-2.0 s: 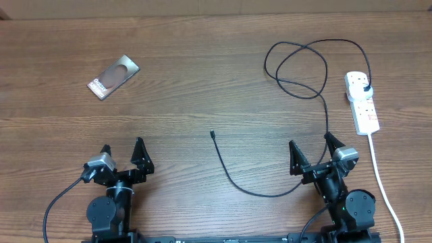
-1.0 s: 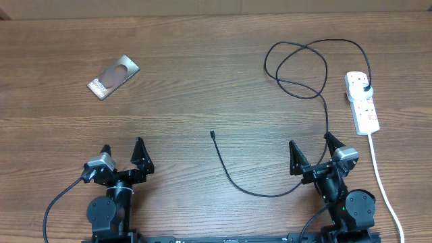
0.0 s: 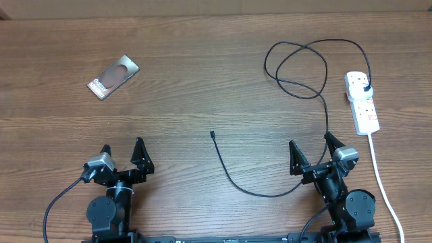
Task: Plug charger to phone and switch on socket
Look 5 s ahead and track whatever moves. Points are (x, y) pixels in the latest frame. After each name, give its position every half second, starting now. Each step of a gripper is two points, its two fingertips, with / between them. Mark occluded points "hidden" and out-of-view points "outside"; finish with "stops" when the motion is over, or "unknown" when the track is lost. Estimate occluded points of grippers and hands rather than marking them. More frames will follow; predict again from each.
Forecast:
robot's left gripper: (110, 146)/(140, 139) (110, 146)/(140, 139) (110, 146)/(140, 139) (110, 146)/(140, 139) (110, 146)/(140, 139) (109, 142)/(141, 136) (115, 99)/(149, 96) (119, 73)/(151, 72) (100, 42)/(135, 53) (103, 56)/(131, 72) (99, 62)/(124, 78)

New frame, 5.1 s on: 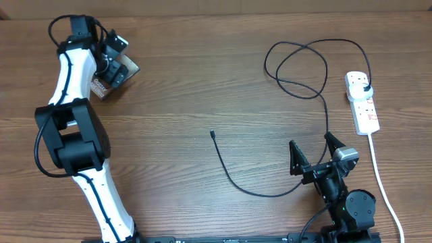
Galaxy smartphone: (113, 77) (113, 77) (113, 77) (113, 77) (114, 78) (119, 83) (124, 88) (144, 92) (157, 95) stops
robot's left gripper: (96, 62)/(122, 79) (98, 58)/(123, 75) (105, 66)/(128, 82) (107, 68)/(130, 81) (107, 69)/(130, 81) (112, 75)/(134, 84) (117, 89)/(140, 90) (133, 95)/(160, 93) (146, 99)/(174, 94) stops

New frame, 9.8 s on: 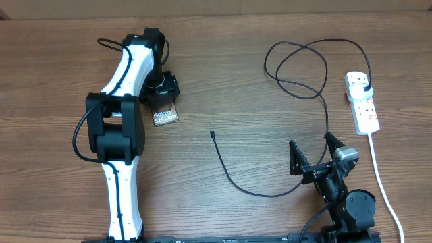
Galaxy smartphone: (162, 101) (162, 101) (162, 101) (162, 101) (162, 99) (162, 96) (162, 94) (160, 84) (161, 78) (159, 71) (164, 61)
robot's left gripper: (152, 104)/(173, 98) (152, 104)/(174, 98) (152, 104)/(174, 98) (152, 104)/(174, 98) (152, 104)/(174, 99) (153, 104)/(174, 98) (152, 96)/(174, 90) (149, 86)/(172, 80) (150, 80)/(174, 74) (147, 76)/(172, 70) (150, 64)/(178, 59)

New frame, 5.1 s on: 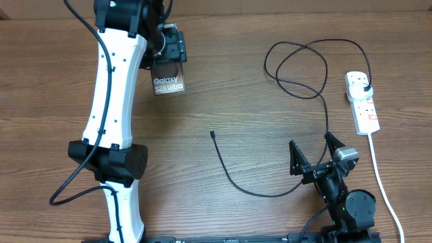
Galaxy smartphone: (166, 59) (182, 73) (191, 80) (202, 85) (212, 86) (214, 86) (221, 86) (223, 82) (223, 74) (211, 63) (198, 57)
robot's left gripper: (153, 64)/(181, 59) (169, 79)/(196, 75) (177, 88)/(204, 83) (193, 90)/(218, 83) (205, 91)/(228, 81) (205, 91)/(229, 81) (213, 93)/(235, 77) (216, 91)/(234, 68) (218, 83)/(231, 54) (205, 72)/(212, 40) (194, 67)/(199, 34)

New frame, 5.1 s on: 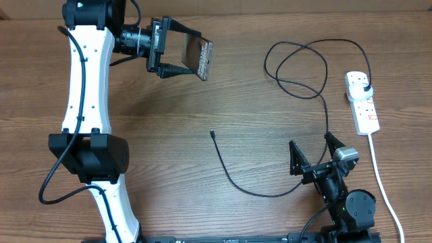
Galaxy smartphone: (196, 56) (196, 56) (196, 56) (197, 59) (198, 62) (193, 68) (186, 74) (182, 79) stops
robot's left gripper: (194, 67)/(199, 34) (194, 67)/(199, 34) (194, 67)/(199, 34) (194, 67)/(199, 34) (193, 70)/(199, 38) (188, 84)/(201, 57) (171, 87)/(188, 64) (172, 89)/(192, 69) stops
robot's right gripper: (293, 142)/(326, 134) (293, 142)/(326, 134) (293, 142)/(326, 134) (293, 142)/(326, 134) (293, 142)/(326, 134) (293, 142)/(326, 134) (293, 142)/(326, 134) (293, 141)/(326, 133) (286, 147)/(317, 136) (288, 141)/(319, 133) (288, 131)/(320, 125)

